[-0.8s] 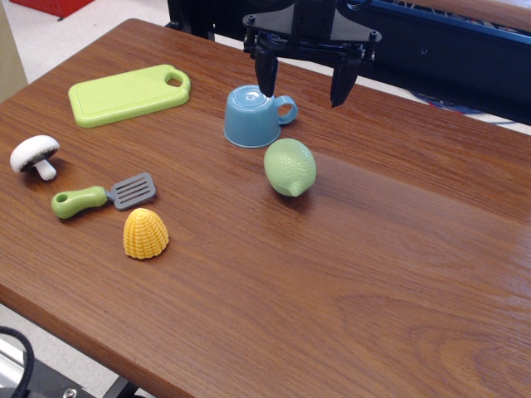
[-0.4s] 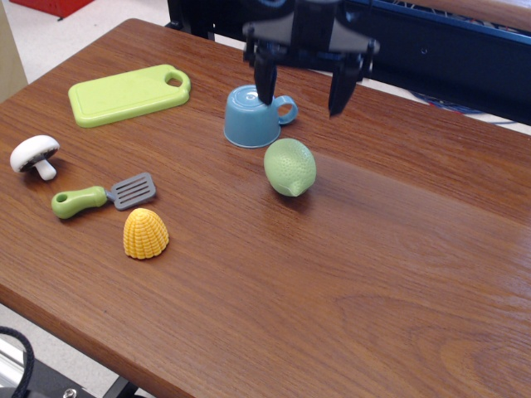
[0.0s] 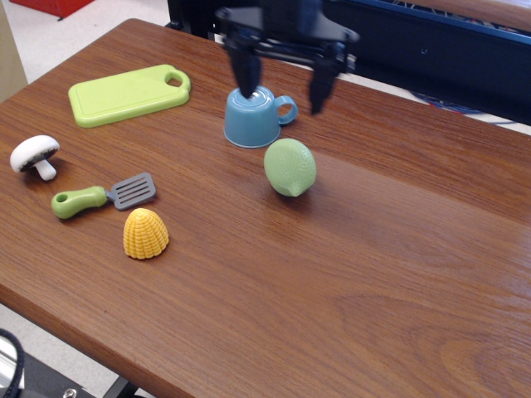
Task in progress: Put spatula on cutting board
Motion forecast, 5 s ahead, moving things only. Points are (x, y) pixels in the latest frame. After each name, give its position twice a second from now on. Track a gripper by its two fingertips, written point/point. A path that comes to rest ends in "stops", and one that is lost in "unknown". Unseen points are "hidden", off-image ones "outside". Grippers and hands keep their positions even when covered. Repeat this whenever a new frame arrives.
green-handled grey spatula: (105, 196) (105, 196) (105, 196) (105, 196) (106, 196) (107, 197) (108, 198) (121, 180) (146, 130) (159, 97) (141, 83)
black robot gripper: (247, 97)/(316, 114) (191, 122)/(243, 142) (134, 147)/(170, 170) (78, 172)/(97, 198) (71, 185)/(86, 208) (76, 195)/(92, 214) (82, 205)/(97, 221) (99, 191)/(119, 204) (128, 145)/(151, 156) (144, 115)/(168, 123) (126, 100)/(151, 107)

